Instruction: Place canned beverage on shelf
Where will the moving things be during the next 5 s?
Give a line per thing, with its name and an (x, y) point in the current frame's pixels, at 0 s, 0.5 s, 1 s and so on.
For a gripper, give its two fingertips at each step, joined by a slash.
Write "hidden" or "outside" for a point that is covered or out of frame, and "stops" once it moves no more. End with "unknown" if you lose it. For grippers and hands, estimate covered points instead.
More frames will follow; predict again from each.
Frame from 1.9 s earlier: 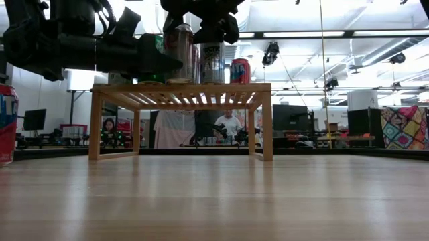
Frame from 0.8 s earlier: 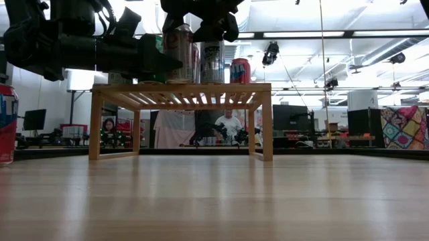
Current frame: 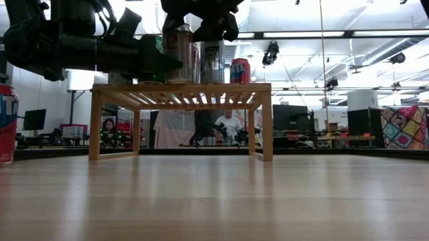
robot's right gripper: (168, 33)/(191, 41) (169, 33)/(192, 42) (168, 34)/(191, 42) (170, 35)/(191, 42) (169, 40)/(194, 46) (169, 36)/(194, 43) (170, 25)/(196, 34) (171, 7)/(196, 17) outside outside outside

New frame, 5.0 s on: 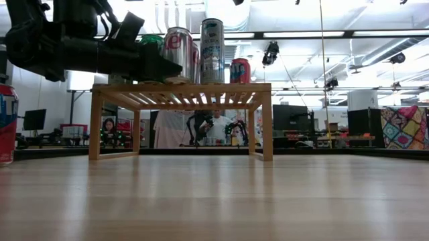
robot's left gripper: (180, 68)/(180, 68) (180, 63)/(180, 63) (167, 58)/(167, 58) (161, 59)/(161, 59) (162, 60)/(162, 60) (163, 62)/(163, 62) (170, 59)/(170, 59) (171, 52)/(171, 52) outside outside outside
robot's right gripper: outside outside (189, 2)/(189, 2) (189, 3)/(189, 3) (190, 4)/(190, 4) (190, 5)/(190, 5) (190, 5)/(190, 6) (190, 2)/(190, 2) outside outside (198, 13)/(198, 13)

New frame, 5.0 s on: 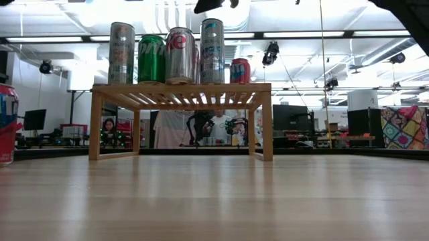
robot's left gripper: outside outside outside (174, 8)/(174, 8) (179, 35)/(179, 35) (181, 46)/(181, 46) (181, 49)/(181, 49) (184, 49)/(184, 49) (180, 30)/(180, 30) outside (84, 15)/(84, 15)
robot's right gripper: (198, 13)/(198, 13) (211, 9)/(211, 9) (227, 1)/(227, 1) (229, 4)/(229, 4) (230, 5)/(230, 5) (230, 5)/(230, 5) (230, 5)/(230, 5) (230, 5)/(230, 5) (231, 5)/(231, 5) outside outside

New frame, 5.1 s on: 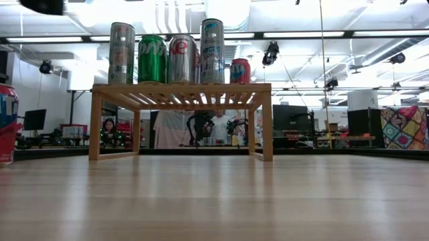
red and blue soda can: (1, 125) (1, 125) (1, 125) (1, 125) (1, 125) (28, 124) (55, 123) (82, 123) (102, 118) (120, 107) (130, 93)
robot's left gripper: (65, 16)/(65, 16) outside outside outside outside outside/(3, 114) (27, 101)/(29, 101) (83, 106)/(83, 104) (106, 102)/(98, 106) (128, 86)/(118, 91) (138, 70)/(129, 72)
robot's right gripper: outside outside outside outside outside outside outside (239, 2)/(239, 2) (227, 54)/(227, 54) (191, 66)/(191, 66) (186, 66)/(191, 70)

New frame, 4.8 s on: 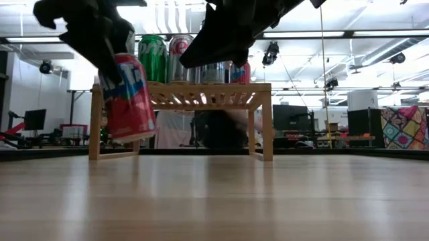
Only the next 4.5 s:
red and blue soda can: (127, 98) (136, 85) (145, 73) (153, 61) (150, 62) (145, 65) (143, 65) (141, 64) (147, 66) (163, 74)
robot's left gripper: (133, 78)/(122, 82) (149, 57)/(147, 51) (157, 50)/(157, 41) (161, 47)/(162, 36) (156, 50)/(155, 42) (156, 50)/(157, 44) (160, 47)/(161, 39) (161, 44)/(162, 35) (157, 48)/(160, 36) (152, 27)/(153, 7)
robot's right gripper: (184, 62)/(185, 64) (176, 82)/(188, 88) (161, 71)/(177, 79) (150, 65)/(166, 76) (153, 65)/(168, 76) (148, 58)/(164, 70) (136, 50)/(155, 68) (134, 45)/(152, 63) (136, 48)/(152, 64) (156, 64)/(170, 75)

